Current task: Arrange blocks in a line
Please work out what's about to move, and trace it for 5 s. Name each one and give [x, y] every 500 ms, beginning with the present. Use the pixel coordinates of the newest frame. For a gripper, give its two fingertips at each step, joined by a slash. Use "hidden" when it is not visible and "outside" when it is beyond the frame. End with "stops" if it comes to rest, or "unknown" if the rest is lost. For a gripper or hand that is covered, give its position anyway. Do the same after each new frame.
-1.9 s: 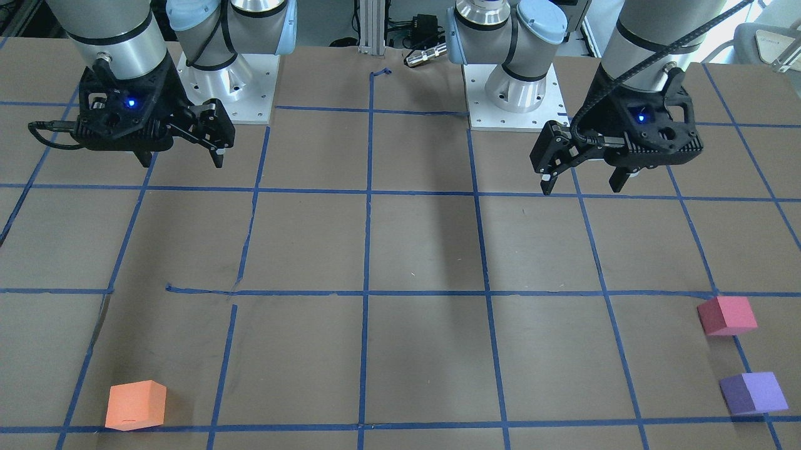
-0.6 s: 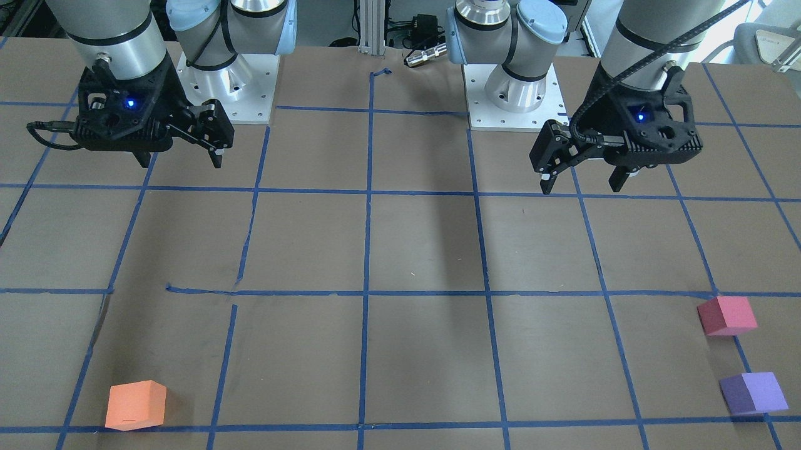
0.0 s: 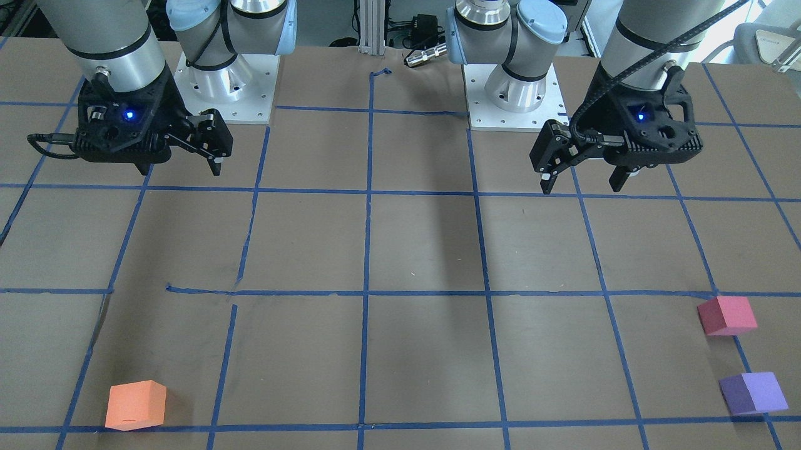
orange block: [136, 405] [136, 405] [136, 405] [136, 405] [136, 405] [136, 405] [138, 408] [164, 408] [234, 403] [311, 387] [389, 366]
robot's right gripper: [215, 170]/[149, 169] [170, 202]/[105, 197] [137, 279]/[71, 282] [138, 353]/[72, 365] [155, 374]/[94, 388] [156, 398]/[96, 412] [165, 407]/[110, 419] [157, 416]/[121, 423] [235, 411]/[199, 415] [348, 390]/[315, 390] [403, 371]/[372, 370]

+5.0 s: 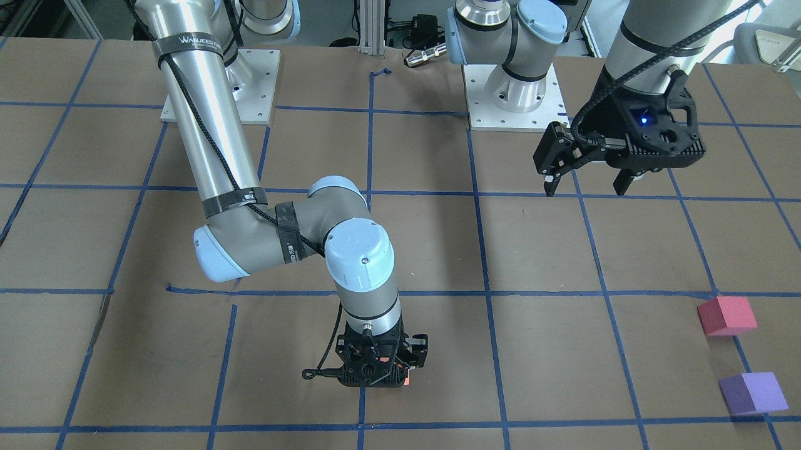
orange block: [389, 366] [382, 369] [378, 370] [378, 370] [378, 370] [378, 370] [378, 370] [378, 370] [390, 372] [406, 374] [422, 377]
robot's left gripper: [613, 191]/[550, 193] [613, 193]/[550, 195] [612, 224]/[549, 226] [594, 289]/[535, 291] [566, 343]/[512, 346] [485, 372]/[431, 375] [418, 375]/[364, 377] [409, 373]/[357, 374] [408, 372]/[359, 373] [400, 372]/[365, 373] [418, 376]/[387, 377]
robot's right gripper: [403, 371]/[372, 370] [396, 373]/[360, 372] [398, 364]/[347, 359] [348, 321]/[292, 316] [282, 224]/[219, 221] [239, 203]/[174, 198] [214, 198]/[147, 192] [214, 191]/[147, 186] [216, 169]/[150, 164] [220, 158]/[156, 155] [222, 156]/[158, 154]

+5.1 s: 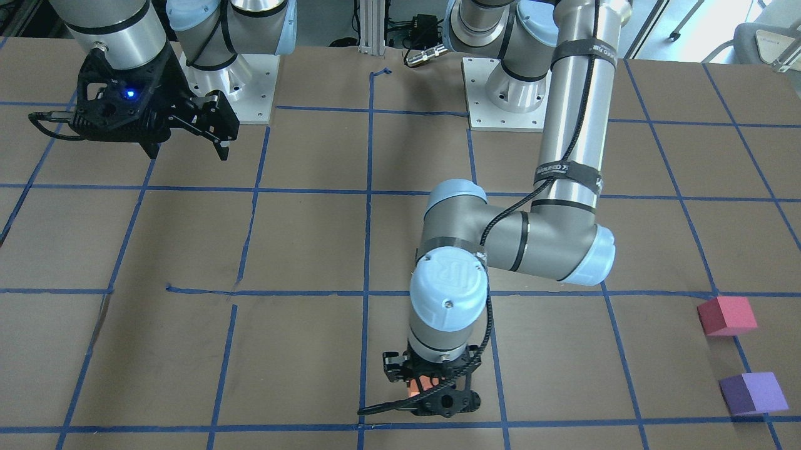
orange block: [425, 378] [556, 368] [687, 359] [736, 357] [761, 356] [765, 354] [763, 353] [760, 351] [756, 350] [748, 351] [740, 352]
robot's left gripper: [441, 377]/[410, 380] [560, 366]/[530, 374] [698, 357]/[667, 362] [778, 353]/[747, 355] [778, 360]/[749, 360] [771, 355]/[743, 355] [783, 353]/[754, 353] [779, 352]/[749, 350] [766, 352]/[737, 349] [756, 356]/[728, 353] [748, 356]/[721, 354]

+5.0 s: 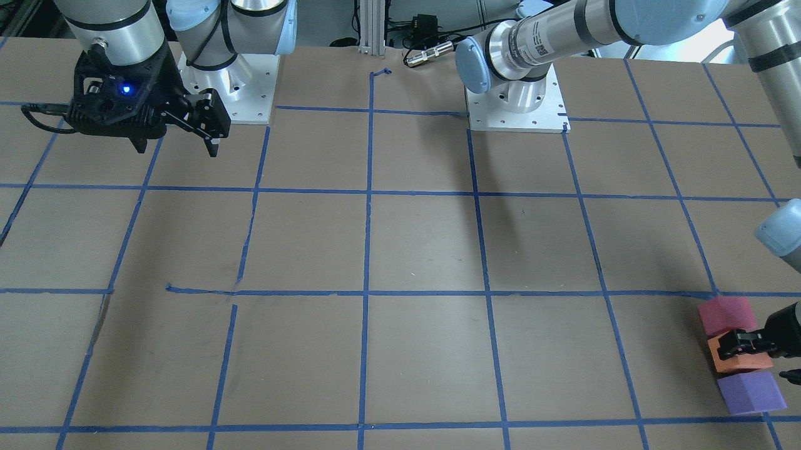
robot's left gripper: [749, 356]/[722, 355] [742, 354]/[716, 353] [747, 353]/[721, 352] [749, 352]/[723, 352] [745, 350]/[720, 350] [744, 350]/[718, 350] [746, 354]/[721, 354] [744, 354]/[719, 355] [741, 356]/[716, 356] [755, 363]/[719, 362] [764, 364]/[718, 362]

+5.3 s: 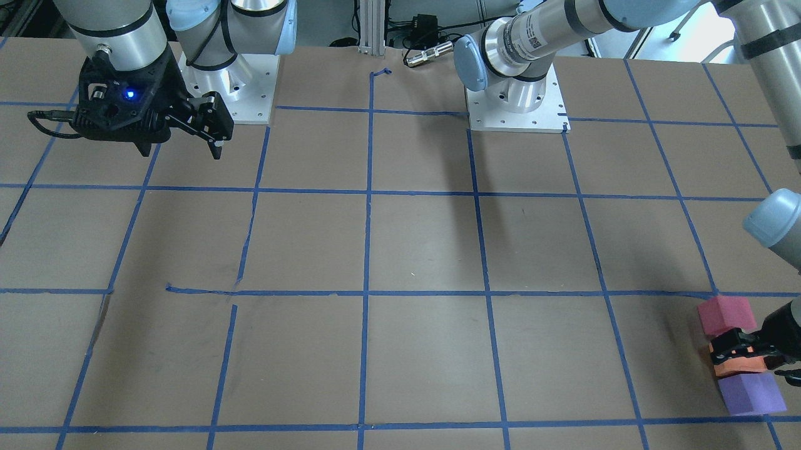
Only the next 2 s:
robot's left gripper: [764, 363]/[715, 360] [791, 321]/[735, 315] [791, 241]/[728, 241] [664, 213]/[595, 213] [591, 187]/[527, 188]

